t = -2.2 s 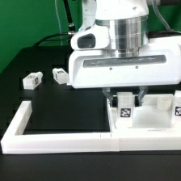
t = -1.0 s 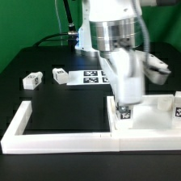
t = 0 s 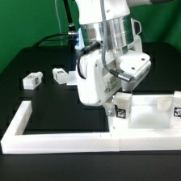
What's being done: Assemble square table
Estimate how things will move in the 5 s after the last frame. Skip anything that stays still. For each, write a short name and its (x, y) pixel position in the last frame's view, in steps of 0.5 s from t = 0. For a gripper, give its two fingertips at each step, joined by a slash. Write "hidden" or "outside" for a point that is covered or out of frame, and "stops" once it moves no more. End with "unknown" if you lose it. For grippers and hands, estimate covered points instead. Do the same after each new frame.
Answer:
white square tabletop: (146, 117) (146, 117) (146, 117) (146, 117) (146, 117) (146, 117) (146, 117) (145, 117) (145, 117) (141, 115) (133, 111)
white table leg: (122, 110) (122, 110) (122, 110) (122, 110) (122, 110) (122, 110) (123, 110) (123, 110) (124, 110) (123, 110) (128, 105)
white table leg: (178, 109) (178, 109) (178, 109) (178, 109) (178, 109) (178, 109) (178, 109) (179, 109) (179, 109) (177, 106) (166, 97)
gripper: (125, 101)/(115, 112) (145, 69)/(135, 80) (144, 69)/(135, 81) (131, 66)/(136, 77) (131, 68)/(136, 79) (132, 86)/(137, 96) (129, 94)/(134, 107) (131, 99)/(133, 103) (131, 100)/(132, 101) (131, 100)/(131, 101) (93, 96)/(94, 97)

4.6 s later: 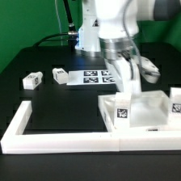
white square tabletop: (140, 115) (131, 110) (122, 106) (119, 102) (122, 100) (122, 102) (121, 106) (126, 108) (145, 115) (146, 116) (146, 116)
white table leg: (123, 110) (129, 104) (135, 99) (145, 92) (154, 86) (153, 83) (148, 82) (151, 82) (165, 87) stops
white table leg: (177, 105) (164, 94) (151, 84) (139, 76) (132, 74) hidden (102, 80) (100, 82) (118, 87) stops
gripper: (126, 99)/(127, 100) (90, 97)/(91, 98) (86, 98)/(88, 98) (83, 101)/(86, 101) (102, 109)/(104, 108) (103, 111)/(105, 110) (127, 120)/(127, 119) (137, 123)/(136, 122) (165, 128)/(164, 126) (163, 132)/(160, 125) (163, 136)/(158, 122)

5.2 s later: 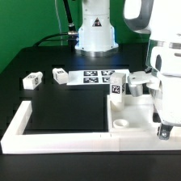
gripper: (163, 136)/(157, 122) (142, 111)/(137, 100) (113, 86)/(118, 79) (79, 87)/(96, 81) (64, 84)/(88, 79) (54, 79)/(77, 73) (59, 78)/(80, 72) (58, 76)/(79, 70) (56, 76)/(77, 71) (49, 77)/(68, 72) (53, 76)/(65, 73)

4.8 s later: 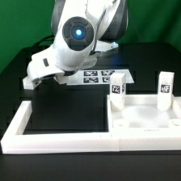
white table leg: (61, 76) (59, 76) (64, 64) (70, 57) (76, 53) (86, 51) (107, 56) (128, 61) (155, 67) (179, 75) (176, 90)
gripper: (50, 77)/(67, 72) (55, 76)/(63, 73) (58, 70)/(67, 68) (60, 59)/(70, 56) (74, 50)/(84, 47) (75, 47)/(86, 45) (119, 43)/(132, 41) (127, 51)/(141, 50) (157, 68)/(170, 66) (172, 65)/outside (169, 84)/outside

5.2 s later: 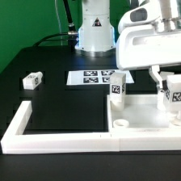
white table leg: (175, 96) (179, 104) (179, 106) stops
gripper: (167, 87)/outside (171, 96)/outside (174, 100)/outside (173, 101)/outside (166, 102)/outside (168, 101)/outside (167, 100)/outside (165, 106)/outside (174, 104)/outside (177, 103)/outside (178, 102)/outside

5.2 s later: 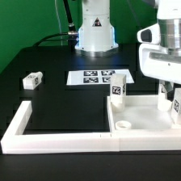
gripper: (174, 101)/outside (167, 104)/outside (176, 105)/outside (177, 103)/outside outside (173, 102)/outside (169, 103)/outside (171, 106)/outside (173, 104)/outside (174, 103)/(179, 108) (168, 103)/outside

